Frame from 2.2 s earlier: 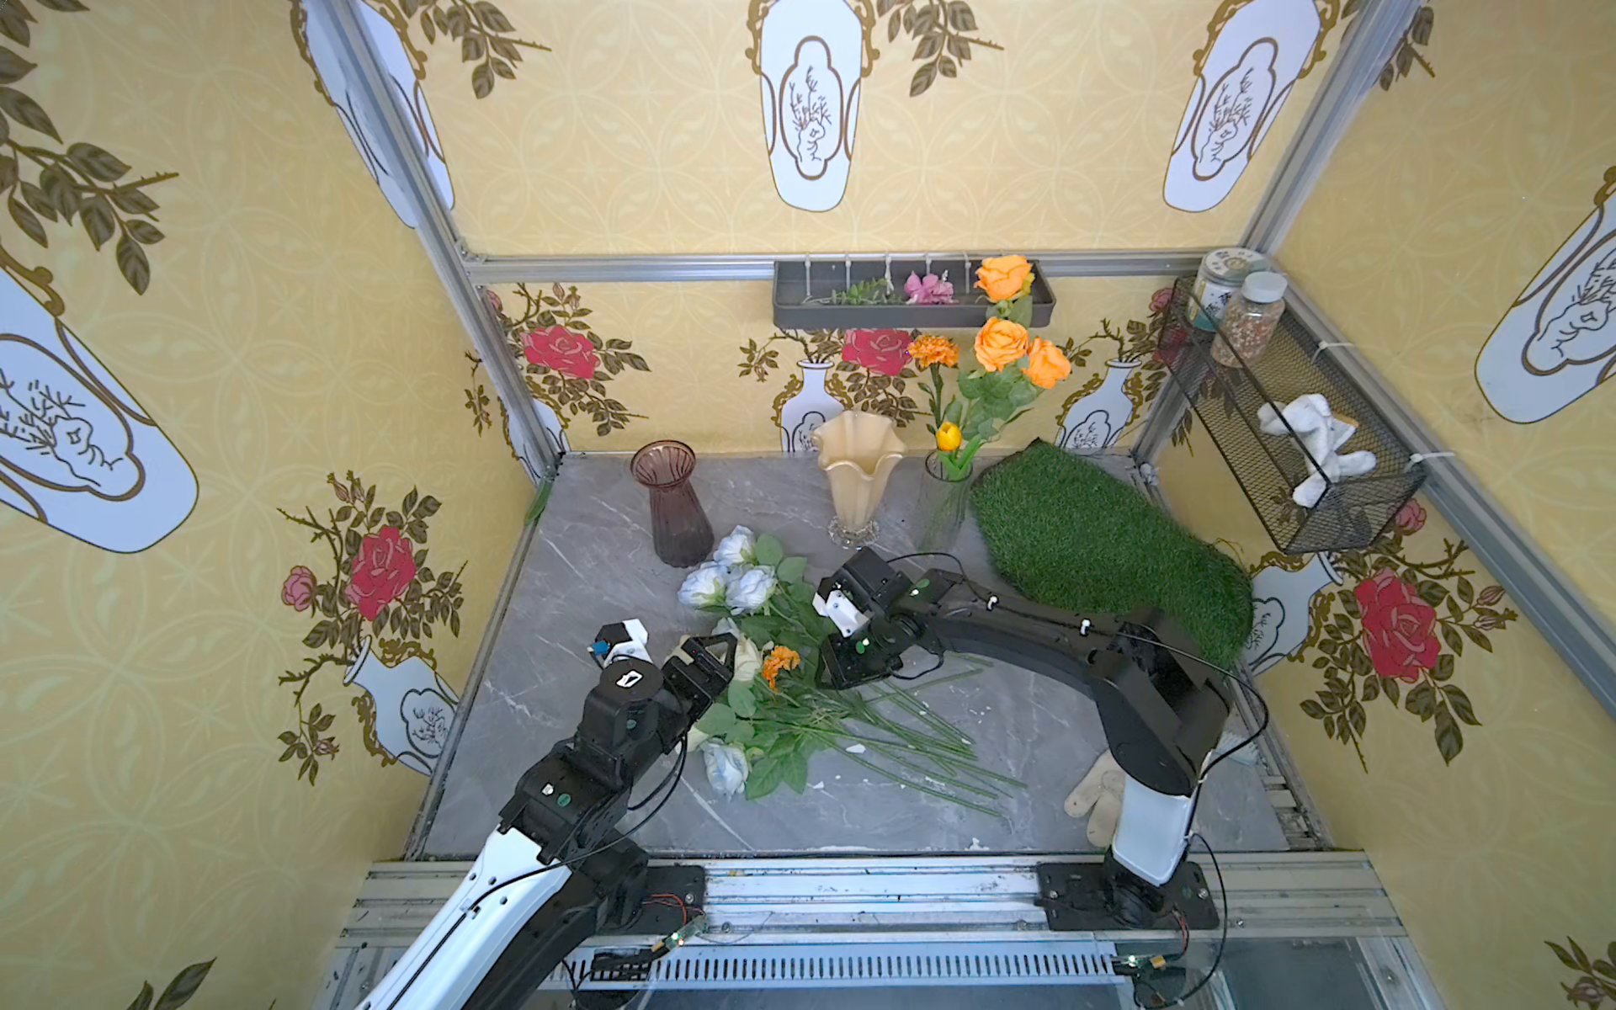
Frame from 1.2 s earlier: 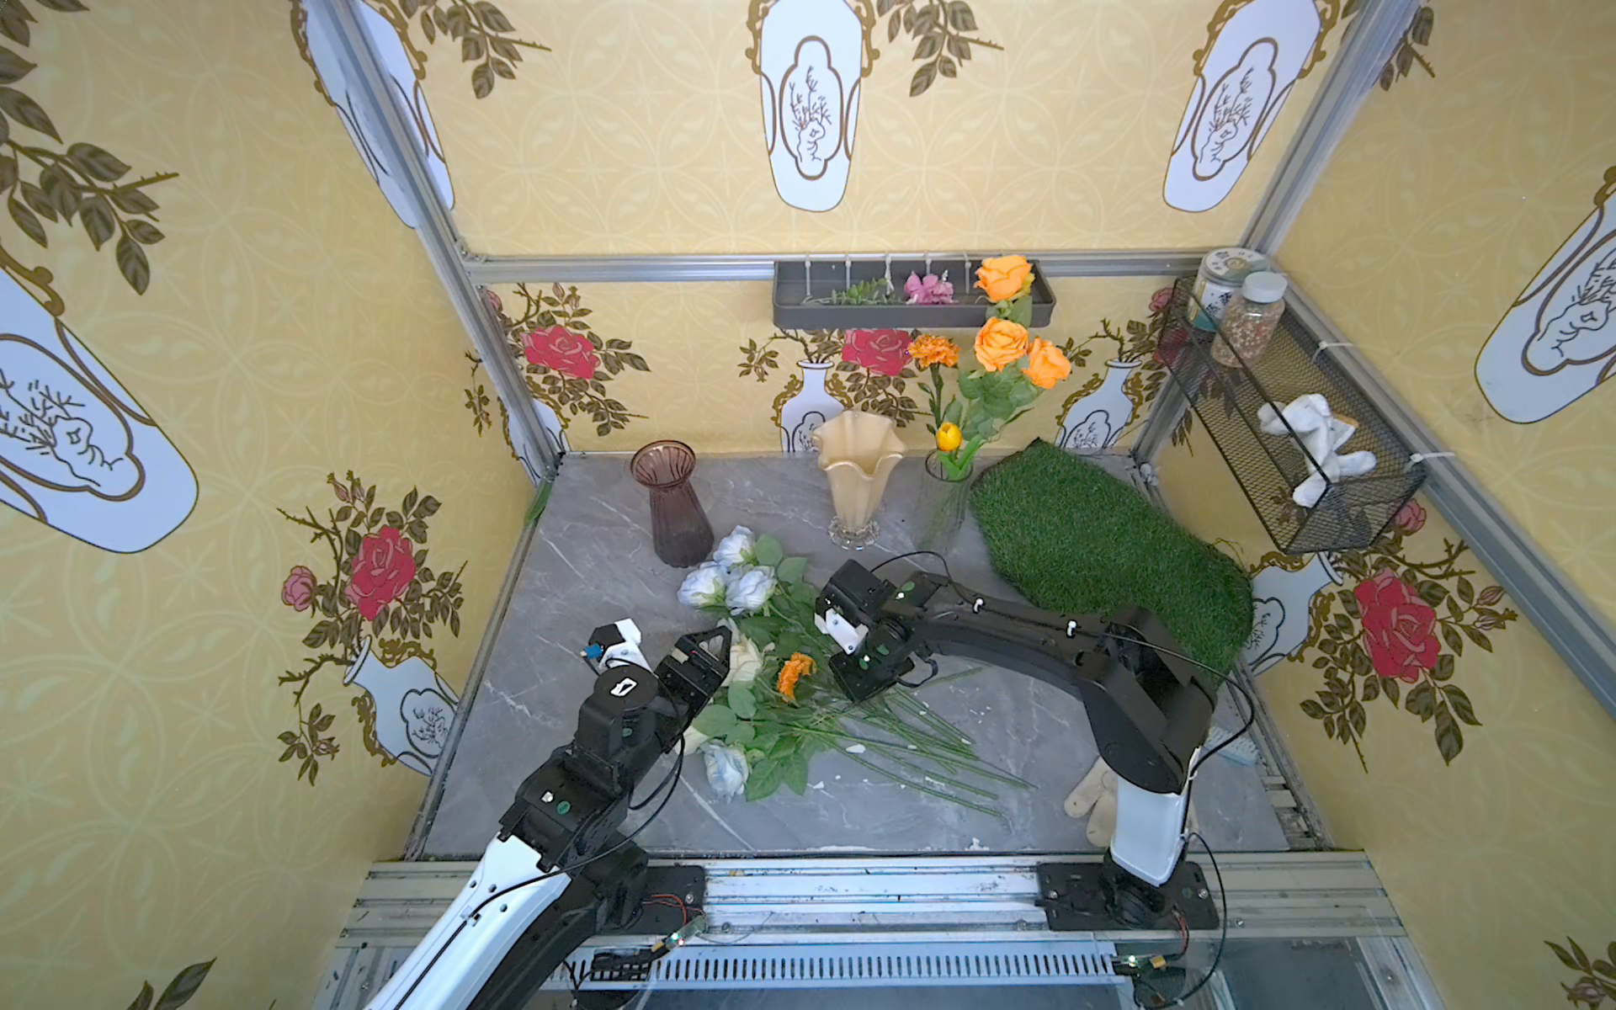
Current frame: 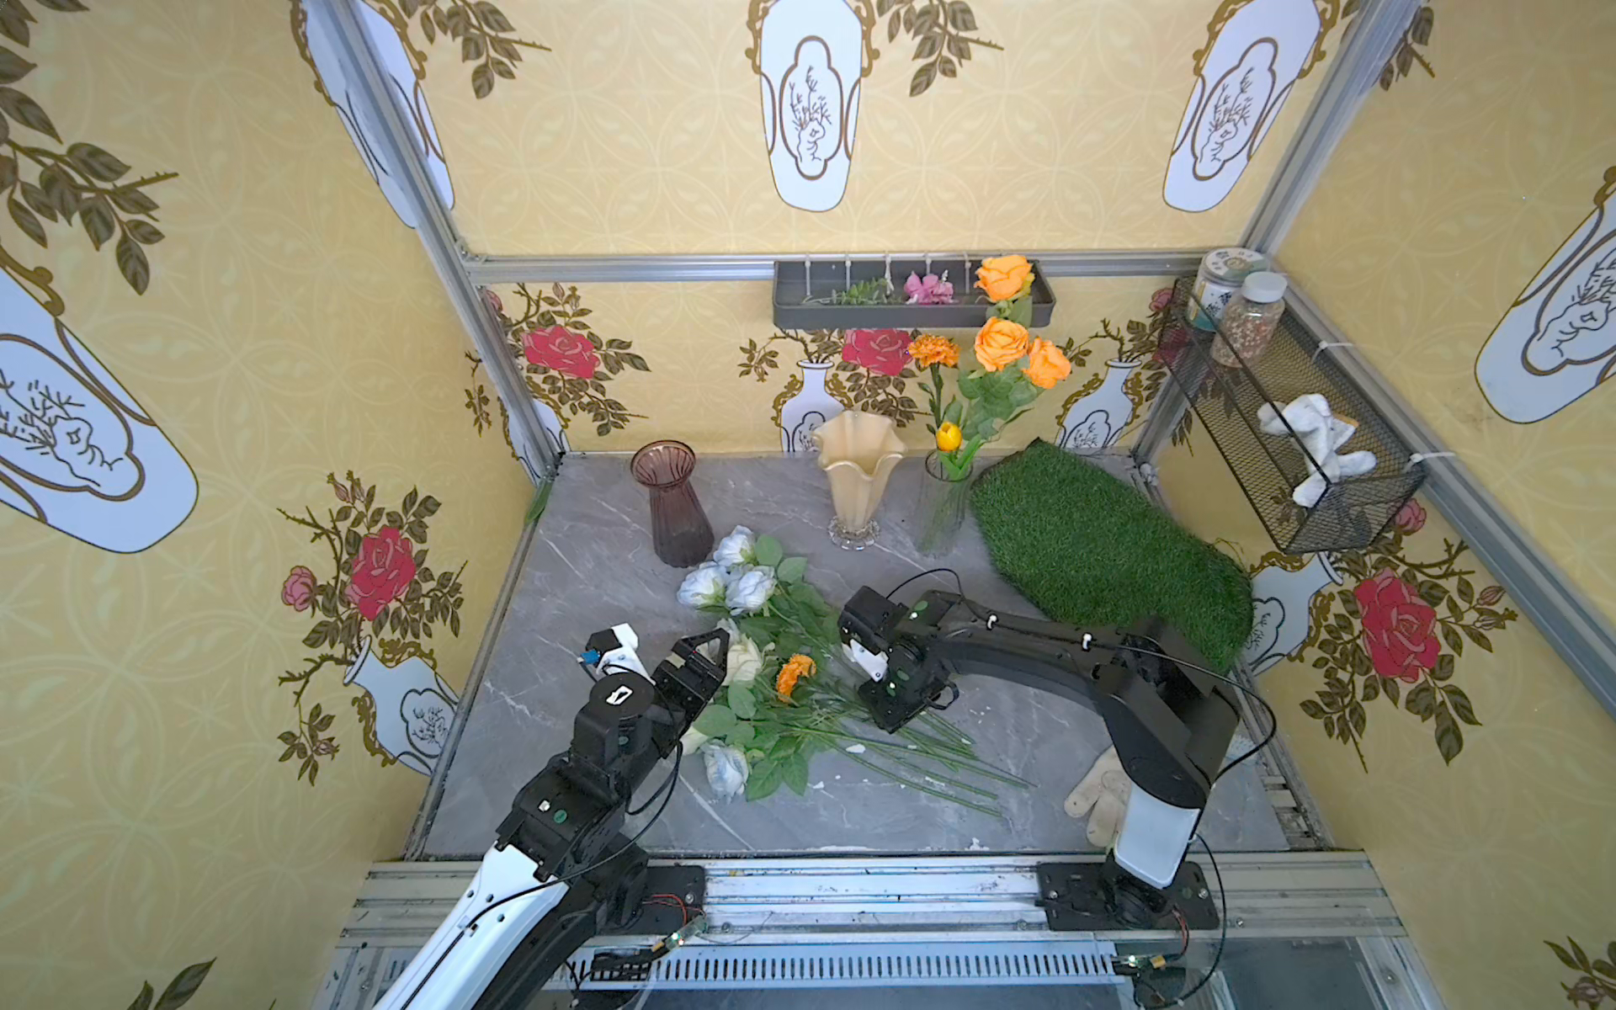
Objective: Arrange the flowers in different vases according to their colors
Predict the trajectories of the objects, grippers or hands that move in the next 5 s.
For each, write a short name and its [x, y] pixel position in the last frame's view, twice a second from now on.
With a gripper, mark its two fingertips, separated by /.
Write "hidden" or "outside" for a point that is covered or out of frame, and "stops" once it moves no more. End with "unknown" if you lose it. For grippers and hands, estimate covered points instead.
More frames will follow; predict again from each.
orange carnation: [866, 707] [864, 705] [864, 705] [866, 707] [866, 707] [866, 707] [866, 707] [871, 694] [881, 646] [906, 525] [1005, 318]
robot's right gripper: [879, 724]/[899, 708] [881, 710]/[884, 707] [884, 712]/[891, 706] [887, 719]/[897, 709] [878, 722]/[896, 704] [879, 732]/[899, 712] [883, 721]/[890, 713] [885, 712]/[886, 711] [890, 671]/[891, 670] [893, 545]/[894, 545] [973, 355]/[974, 355]

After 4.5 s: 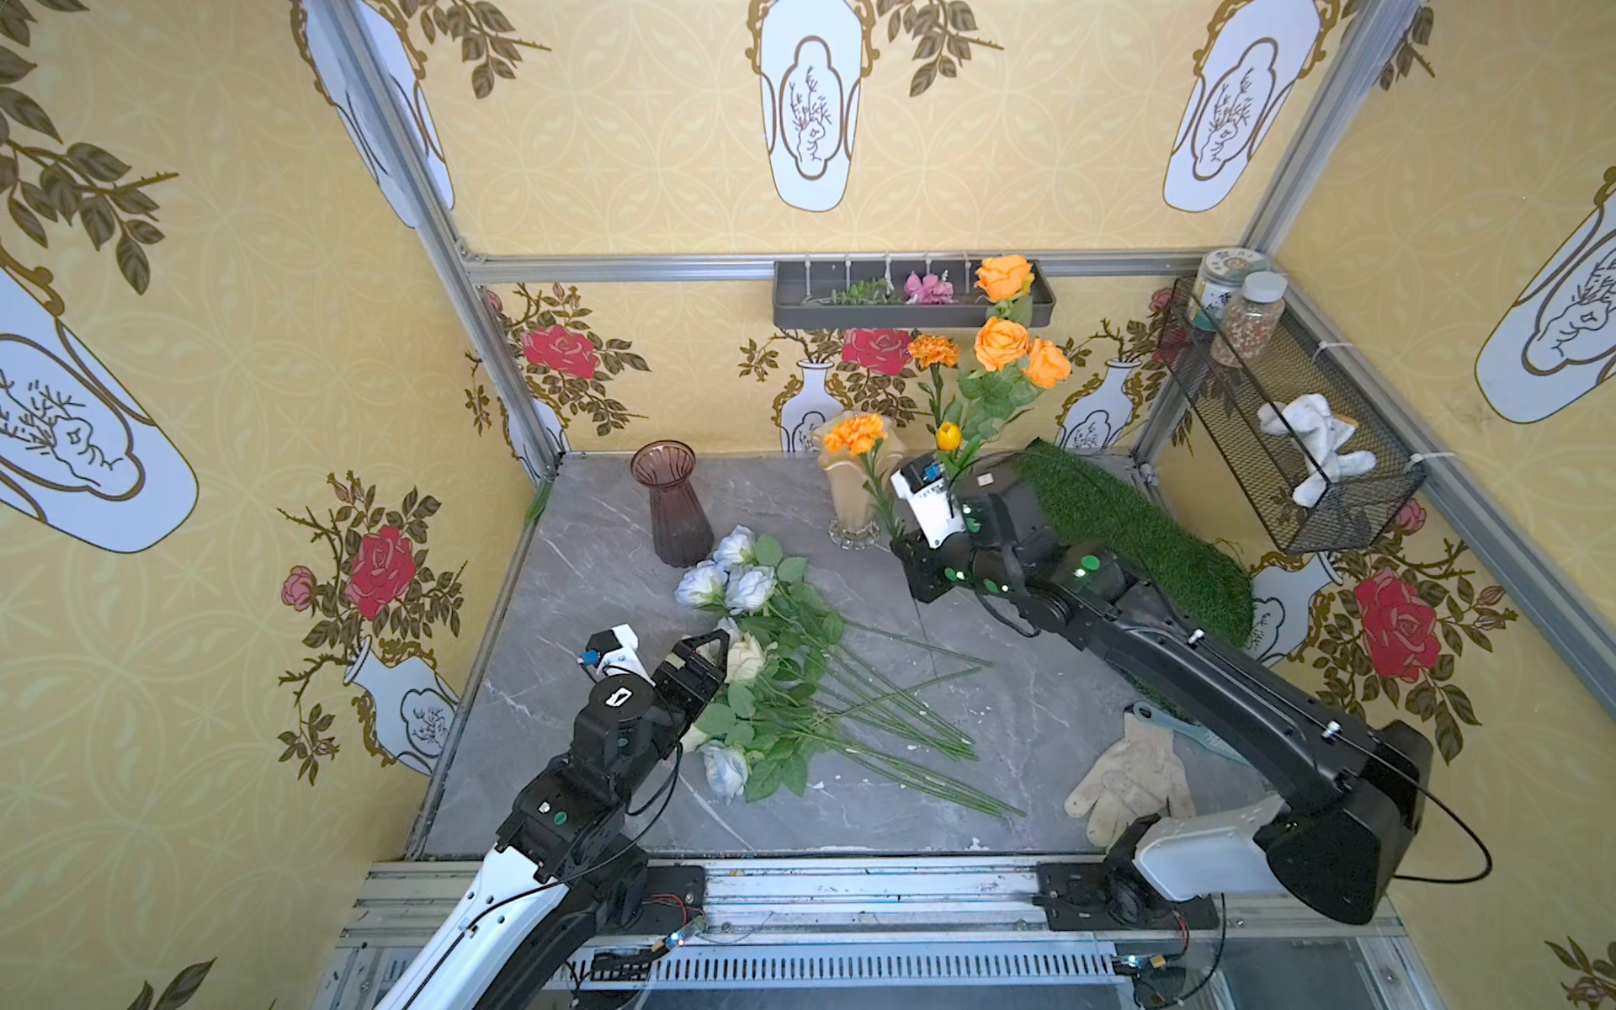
orange carnation: [906, 525] [1005, 318] [1000, 313] [987, 349] [978, 401] [973, 447] stops
robot's left gripper: [705, 672]/[731, 634] [705, 671]/[730, 633] [706, 670]/[733, 632] [708, 668]/[735, 630] [707, 667]/[735, 630] [703, 669]/[727, 633] [697, 682]/[718, 642] [681, 699]/[697, 654] stops
robot's right gripper: [893, 545]/[894, 545] [973, 355]/[974, 355] [979, 337]/[980, 337] [979, 377]/[980, 377] [958, 394]/[1005, 390] [1000, 417]/[1056, 421] [876, 632]/[917, 631] [833, 656]/[870, 652] [839, 658]/[863, 658] [838, 664]/[855, 664] [844, 647]/[866, 643]

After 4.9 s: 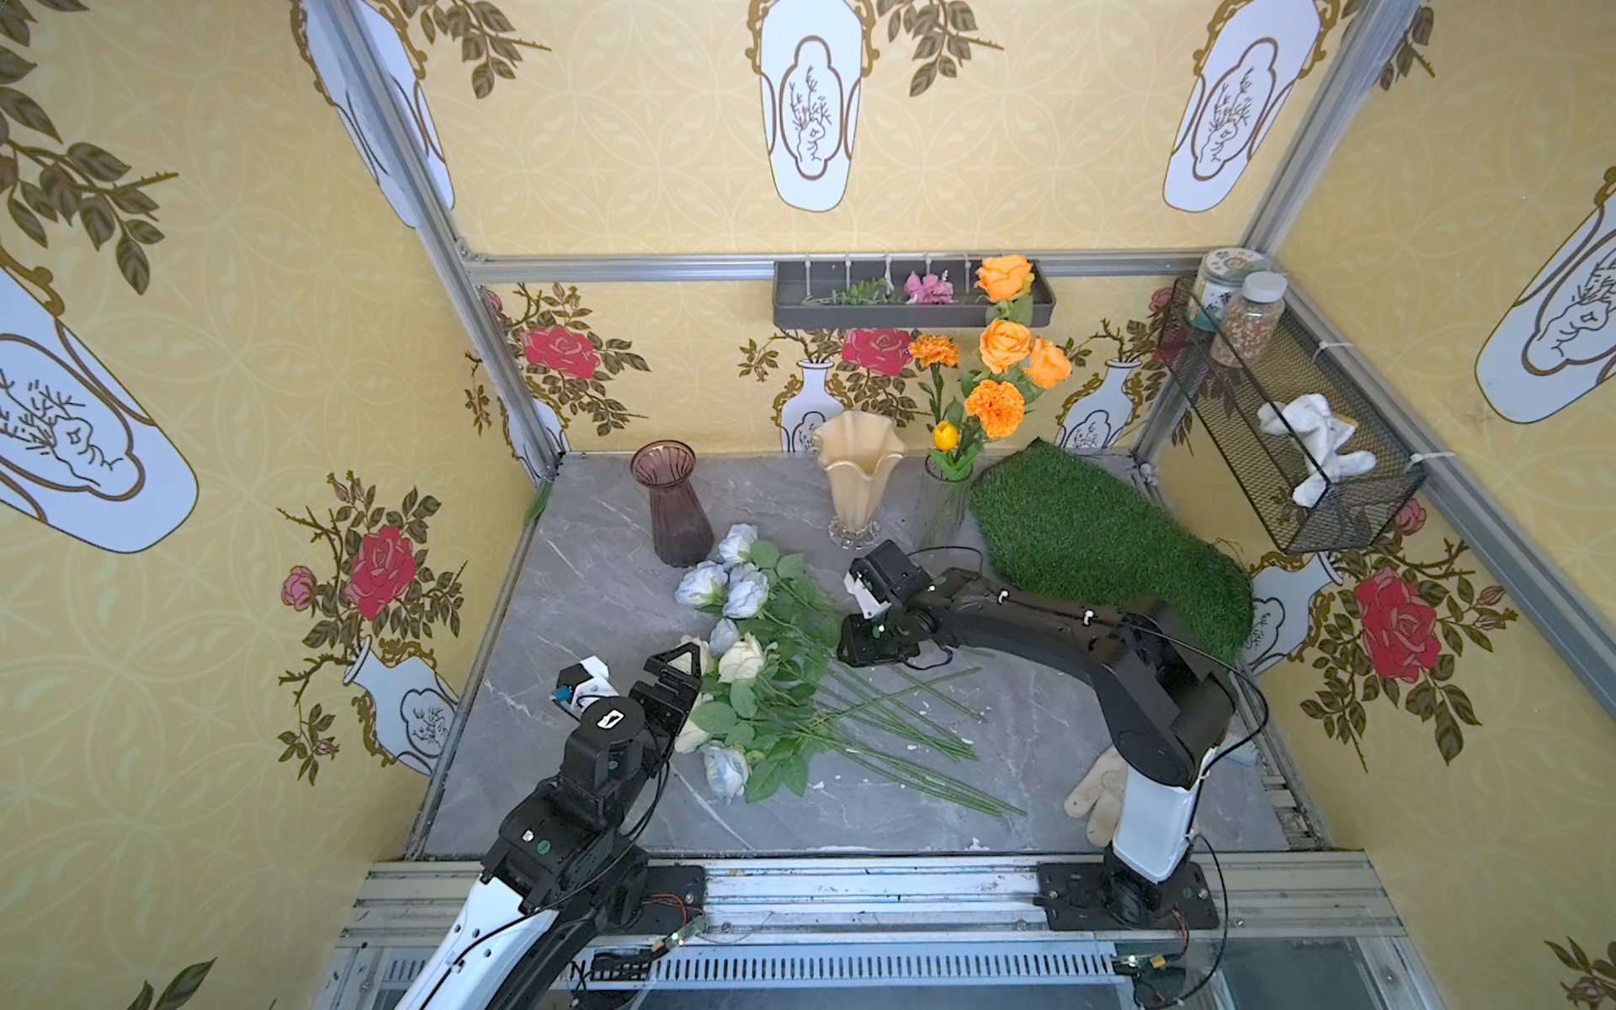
pale blue rose: [813, 606] [816, 603] [825, 596] [823, 579] [805, 550] [799, 536] [799, 544] [795, 535] [689, 427] [536, 274] [535, 242]
small pale blue flower: [826, 606] [830, 603] [841, 592] stops
robot's left gripper: [681, 696]/[701, 648] [682, 692]/[703, 644] [683, 693]/[705, 645] [685, 688]/[707, 641] [752, 631]/[773, 603] [800, 607]/[819, 590] [819, 610]/[829, 604] [825, 605]/[827, 604] [714, 497]/[717, 496] [579, 335]/[582, 334] [573, 311]/[575, 310]
robot's right gripper: [840, 655]/[861, 652] [853, 642]/[872, 636] [864, 655]/[865, 654] [849, 629]/[851, 628] [828, 621]/[830, 620] [815, 638]/[817, 638] [818, 650]/[819, 649] [817, 652]/[818, 651] [836, 646]/[875, 625] [845, 659]/[880, 626] [838, 635]/[876, 608]

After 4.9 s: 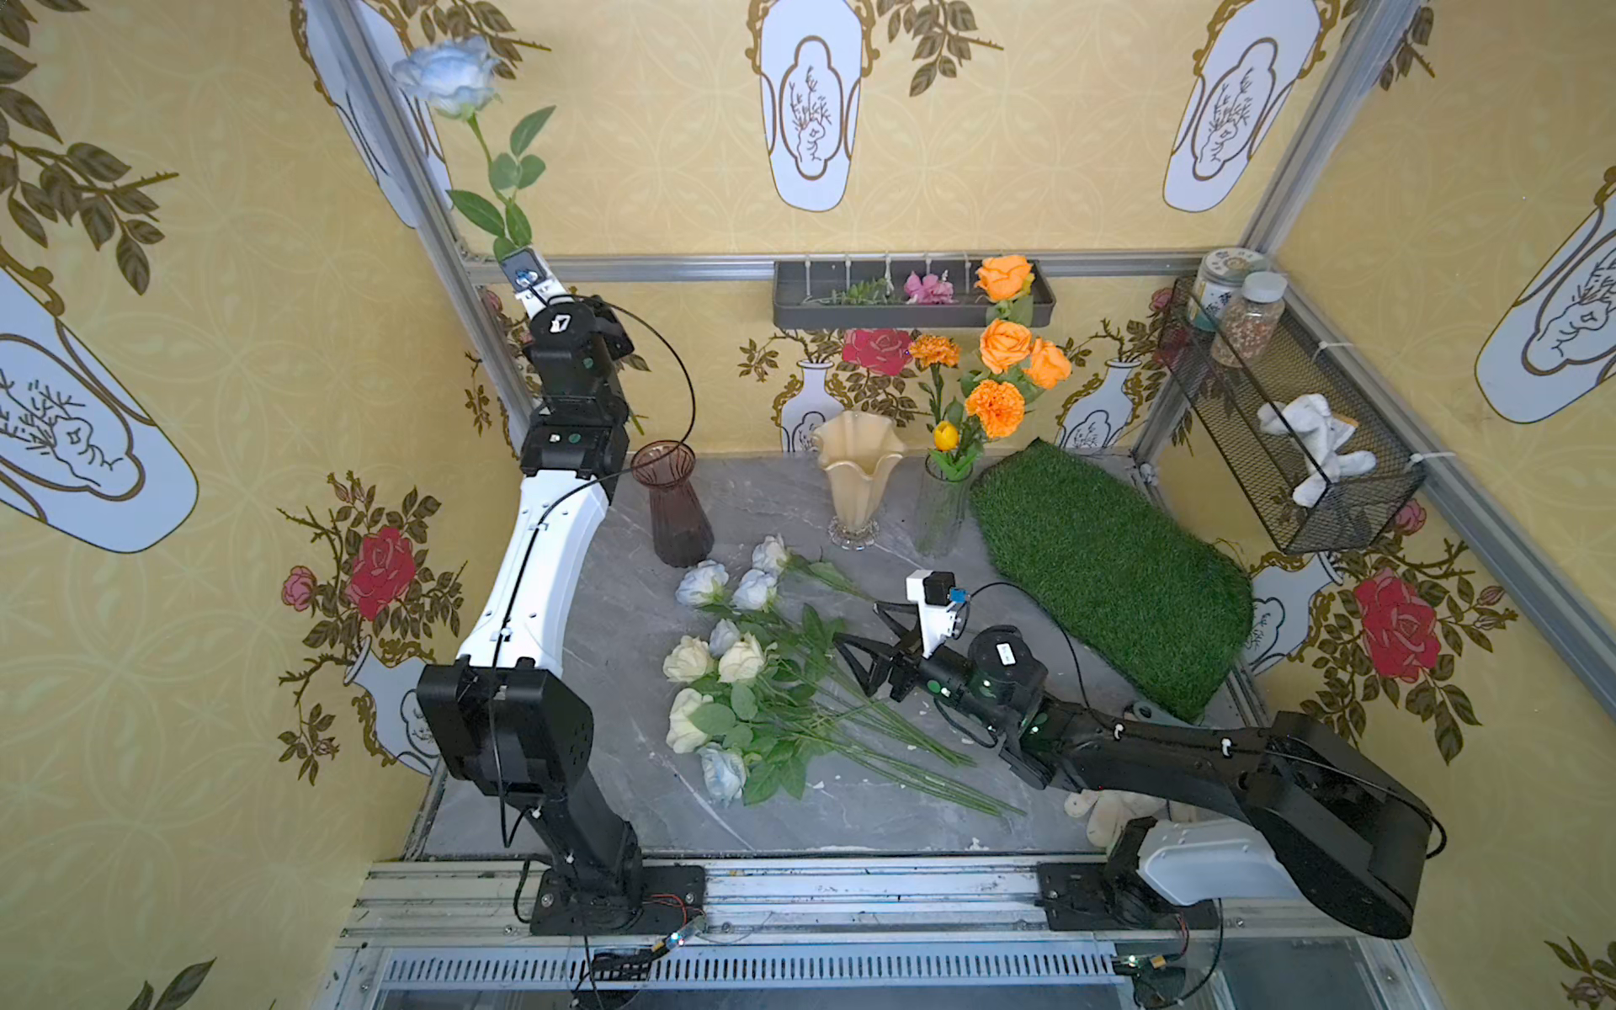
pale blue rose: [530, 227] [553, 303] [574, 369] [583, 409] stops
pale blue rose: [790, 644] [790, 644] [790, 644] [790, 644] [790, 644] [790, 644] [804, 606] [793, 576] [781, 558] [773, 557] [720, 501]
robot's left gripper: [564, 301]/[567, 299] [599, 369]/[601, 368] [602, 412]/[648, 384] [609, 550]/[648, 511] [663, 644]/[686, 606] [664, 645]/[686, 604] [662, 647]/[683, 605] [692, 633]/[715, 594] [795, 609]/[809, 596] [819, 591]/[823, 588] [798, 557]/[800, 556]
robot's right gripper: [837, 636]/[874, 606] [845, 616]/[885, 602] [856, 590]/[899, 592] [872, 626]/[908, 617] [839, 660]/[858, 652] [827, 683]/[841, 676] [831, 654]/[832, 653] [840, 624]/[842, 622] [830, 621]/[832, 619] [819, 639]/[821, 638] [812, 647]/[863, 614]

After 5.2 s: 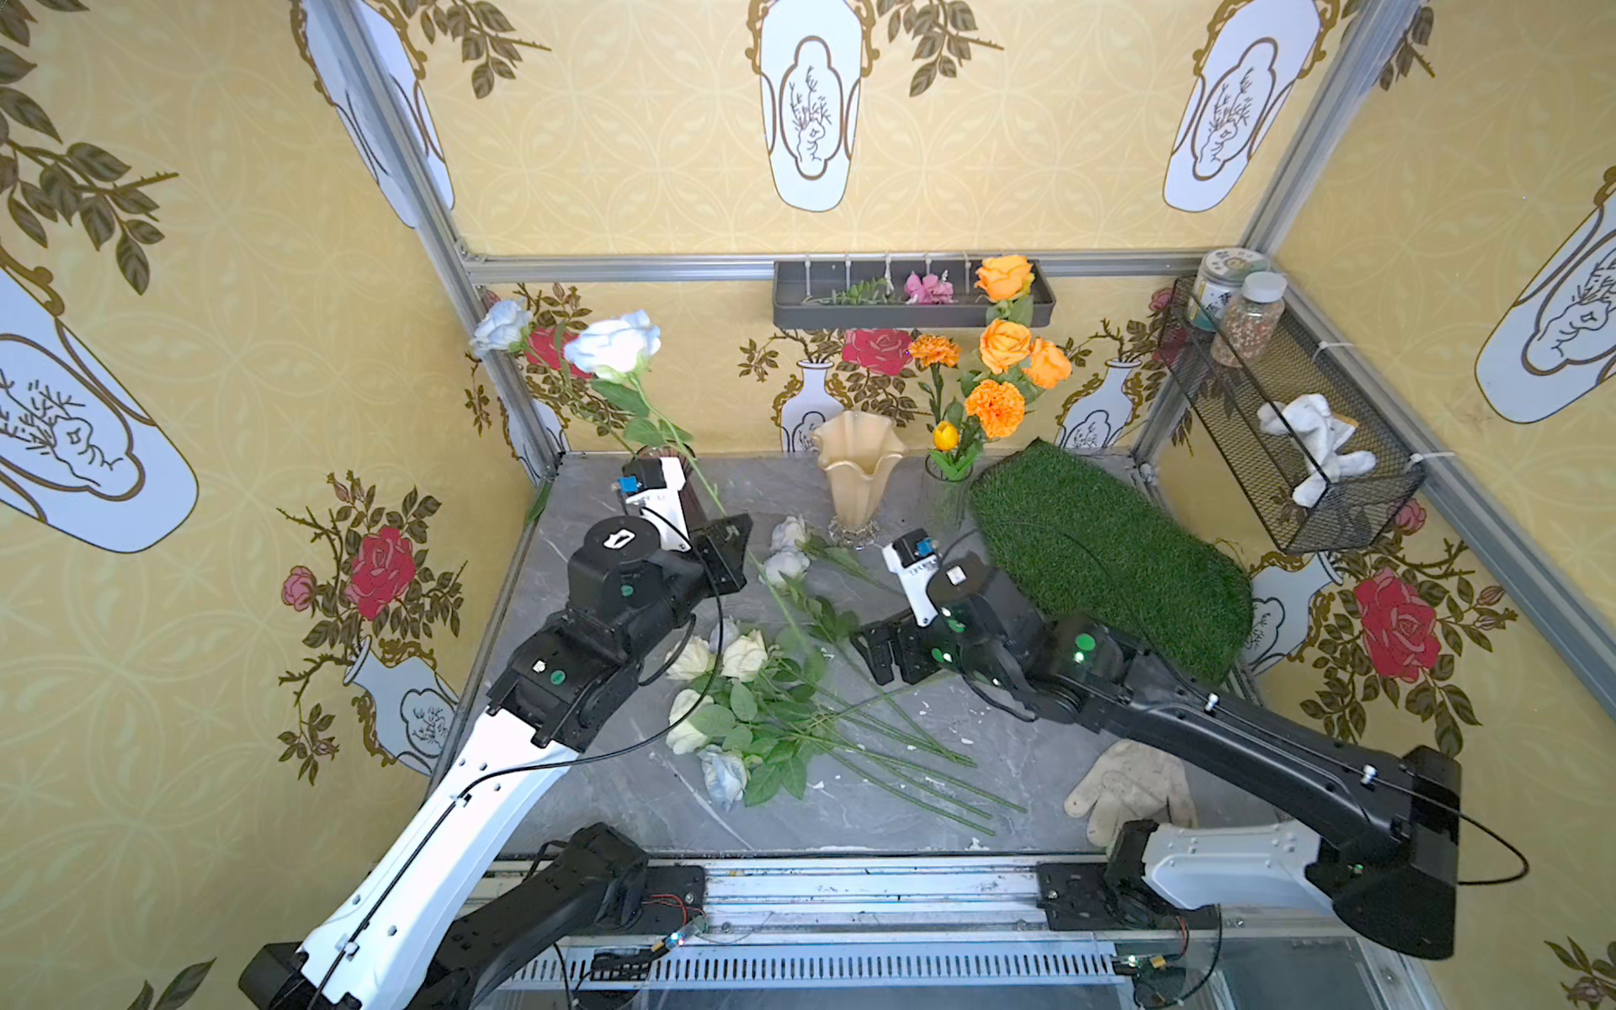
pale blue rose: [687, 465] [563, 298] [568, 240] [590, 287] [621, 381] [631, 381] [662, 376] stops
pale blue rose: [841, 644] [841, 644] [841, 644] [841, 644] [841, 644] [841, 644] [841, 644] [840, 643] [834, 637] [802, 611] [763, 580]
robot's left gripper: [750, 519]/[752, 519] [625, 378]/[628, 377] [586, 289]/[589, 288] [619, 363]/[622, 362] [595, 413]/[647, 384] [650, 523]/[705, 485] [688, 639]/[731, 600] [694, 637]/[733, 598] [695, 636]/[732, 599] [699, 633]/[735, 597] [734, 620]/[767, 597]
robot's right gripper: [852, 636]/[910, 607] [882, 631]/[934, 622] [883, 620]/[932, 606] [880, 621]/[928, 605] [866, 590]/[917, 583] [845, 619]/[895, 618] [851, 646]/[877, 644] [850, 679]/[867, 676] [860, 672]/[860, 671] [820, 588]/[821, 588] [786, 541]/[787, 541]

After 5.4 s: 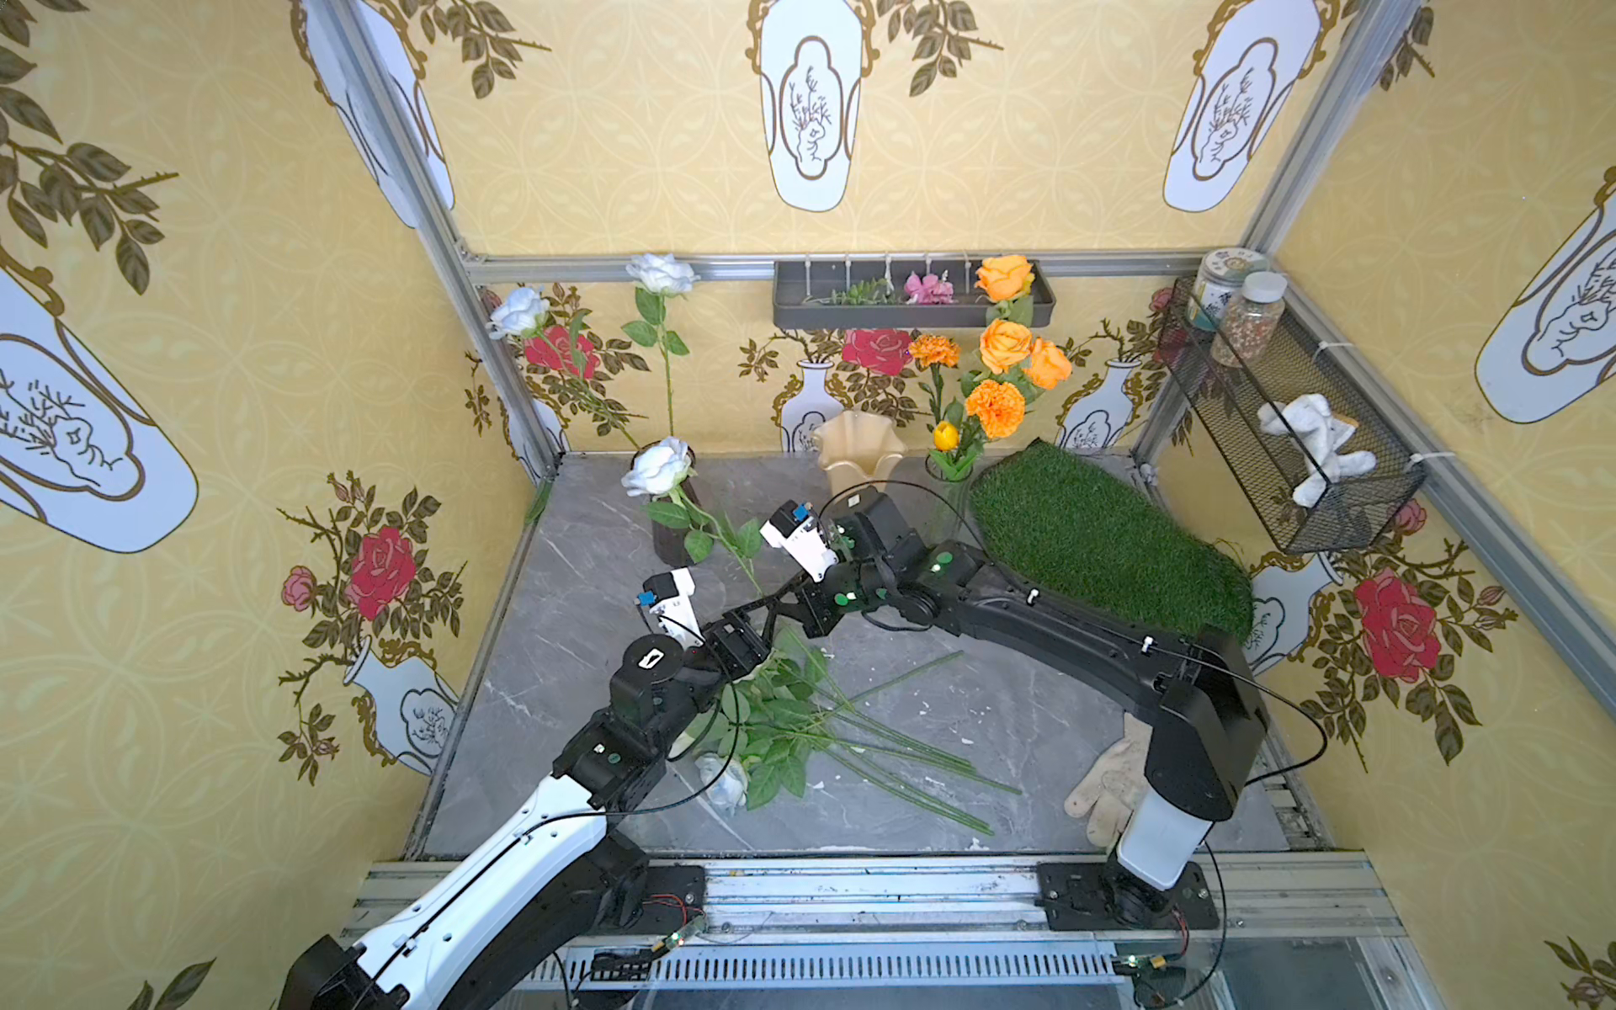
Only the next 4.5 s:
pale blue rose: [732, 555] [727, 584] [724, 587] [703, 546] [608, 394] [583, 319] [624, 353] [626, 386] [629, 419] [629, 419]
robot's left gripper: [753, 614]/[780, 599] [768, 611]/[786, 601] [777, 606]/[778, 605] [756, 560]/[757, 559] [620, 404]/[622, 403] [578, 339]/[580, 338] [608, 392]/[639, 381] [588, 438]/[649, 401] [630, 589]/[672, 547] [684, 632]/[711, 594]
robot's right gripper: [769, 605]/[770, 604] [774, 638]/[775, 637] [782, 644]/[785, 641] [830, 650]/[875, 610] [872, 628]/[919, 604] [876, 620]/[922, 597] [880, 609]/[923, 591] [879, 584]/[925, 582] [881, 577]/[931, 582] [896, 629]/[928, 616]

